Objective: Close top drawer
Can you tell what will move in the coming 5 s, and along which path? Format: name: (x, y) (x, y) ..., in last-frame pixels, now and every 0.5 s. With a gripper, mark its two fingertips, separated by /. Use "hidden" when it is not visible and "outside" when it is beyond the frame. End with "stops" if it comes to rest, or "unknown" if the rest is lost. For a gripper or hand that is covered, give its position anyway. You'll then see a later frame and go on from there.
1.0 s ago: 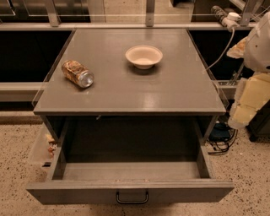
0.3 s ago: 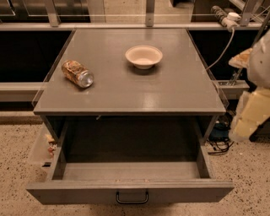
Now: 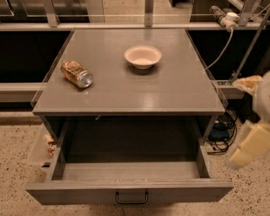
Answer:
gray top drawer with black handle: (131, 158) (131, 158) (131, 158) (131, 158) (131, 158) (131, 158) (131, 158) (132, 150) (132, 145) (133, 138) (133, 135)
robot gripper with yellow fingers: (231, 165)/(233, 84) (213, 193)/(232, 123) (195, 200)/(211, 166) (201, 186)/(205, 175) (201, 193)/(202, 189) (198, 204)/(199, 200) (194, 205)/(196, 201) (191, 196)/(193, 192) (184, 178)/(185, 174) (182, 171)/(183, 167) (178, 162)/(181, 159)

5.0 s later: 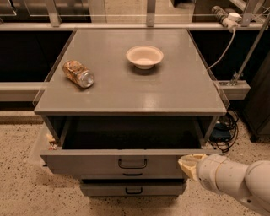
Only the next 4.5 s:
gray top drawer with black handle: (133, 135) (133, 132) (133, 128) (134, 124) (134, 121) stops
robot gripper with yellow fingers: (178, 162)/(181, 159) (173, 157)/(176, 154) (168, 152)/(170, 149) (163, 147)/(165, 144) (158, 141)/(160, 138) (173, 149)/(175, 146) (186, 154)/(188, 151) (188, 155)/(193, 150) (182, 158)/(198, 146) (175, 167)/(211, 140)

